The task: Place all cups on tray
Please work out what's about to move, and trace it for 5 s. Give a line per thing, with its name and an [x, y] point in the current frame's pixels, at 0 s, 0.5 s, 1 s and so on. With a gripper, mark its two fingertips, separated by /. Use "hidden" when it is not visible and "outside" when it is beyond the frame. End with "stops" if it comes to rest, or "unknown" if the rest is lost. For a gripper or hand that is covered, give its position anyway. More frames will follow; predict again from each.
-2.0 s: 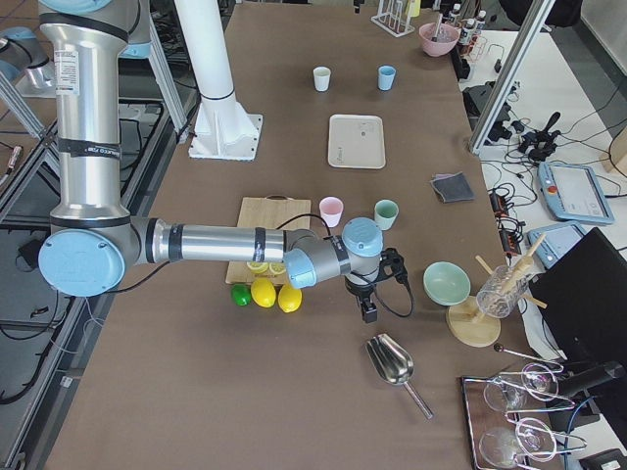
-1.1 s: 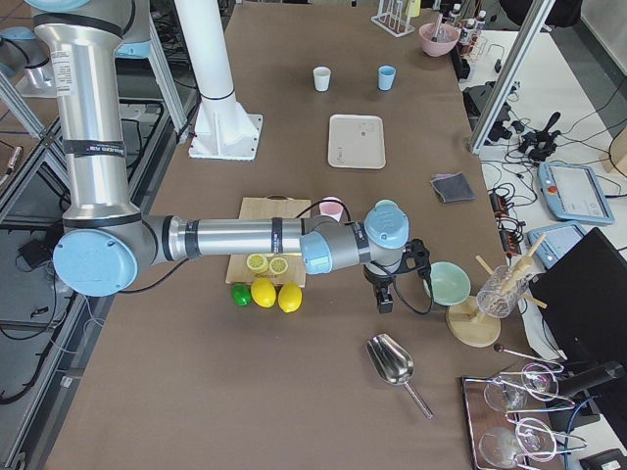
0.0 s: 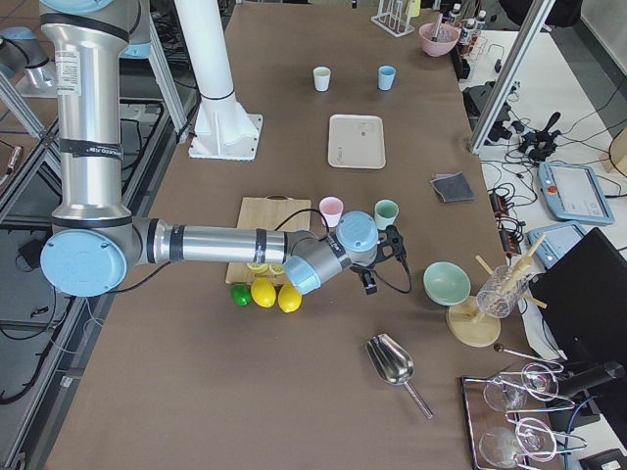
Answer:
pink cup: [331, 211] hidden hidden [331, 211] [337, 190] [342, 170] [341, 162] [340, 155] stops
white cup: [321, 78] [321, 78] [321, 78] [321, 78] [321, 78] [321, 79] [322, 80] [322, 81] [324, 83] [336, 93] [345, 104]
robot's left gripper: outside/[354, 1] outside/[354, 5] [362, 6]/[358, 13] [362, 10]/[359, 17] [348, 28]/[349, 36] [332, 45]/[332, 54] [326, 55]/[325, 64] [322, 64]/[322, 69] [323, 69]/[323, 69] [332, 76]/[331, 77] [346, 92]/[346, 92]
robot's right gripper: [360, 265]/[371, 294] [350, 218]/[357, 245] [336, 207]/[342, 230] [330, 210]/[334, 225] [337, 208]/[337, 209] [345, 171]/[345, 172] [342, 155]/[342, 156] [341, 155]/[341, 156] [341, 153]/[341, 154] [356, 139]/[357, 155] [382, 161]/[386, 182]

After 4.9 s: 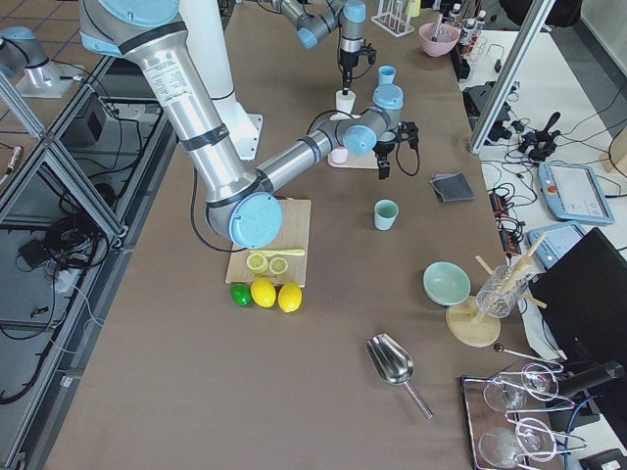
green cup: [386, 214] [386, 214] [386, 214] [384, 211] [381, 199] [373, 170] [368, 151] stops
white cup: [345, 103] [351, 111] [355, 117] [355, 117] [355, 117] [355, 117] [355, 117] hidden hidden hidden hidden
blue cup: [386, 77] [386, 77] [386, 77] [386, 77] [386, 77] [386, 77] [386, 78] [385, 79] [385, 79] [382, 92] [377, 107]
robot's left gripper: [345, 91]/[345, 91] [352, 102]/[352, 102] [355, 103]/[357, 109] [360, 94]/[363, 104] [381, 64]/[383, 73] [389, 42]/[389, 52] [388, 44]/[389, 55] [383, 55]/[382, 65] [384, 65]/[384, 67] [384, 78]/[384, 78] [375, 99]/[375, 99]
robot's right gripper: [379, 158]/[383, 178] [400, 187]/[406, 209] [394, 208]/[401, 229] [383, 212]/[388, 229] [385, 205]/[386, 206] [381, 170]/[381, 171] [367, 153]/[367, 154] [370, 142]/[372, 154] [379, 133]/[381, 153] [384, 143]/[386, 165] [384, 151]/[386, 172]

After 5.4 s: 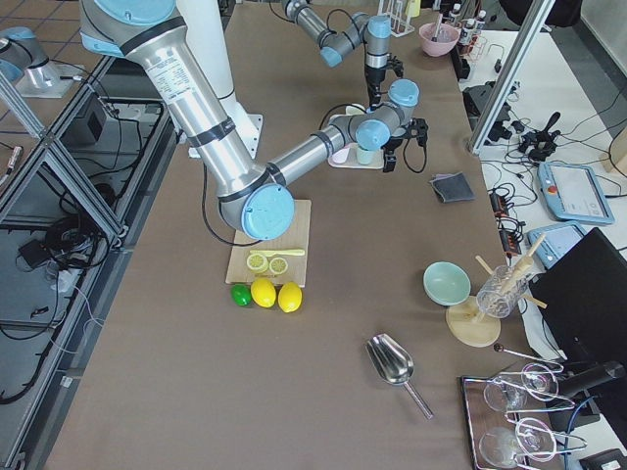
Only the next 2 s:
robot's left gripper: [372, 105]/[372, 105] [378, 90]/[382, 99] [380, 53]/[380, 64] [377, 8]/[372, 19] outside/[360, 2]
robot's right gripper: [383, 149]/[385, 170] [385, 147]/[386, 169] [397, 172]/[402, 195] [407, 215]/[418, 240] [398, 245]/[409, 272]

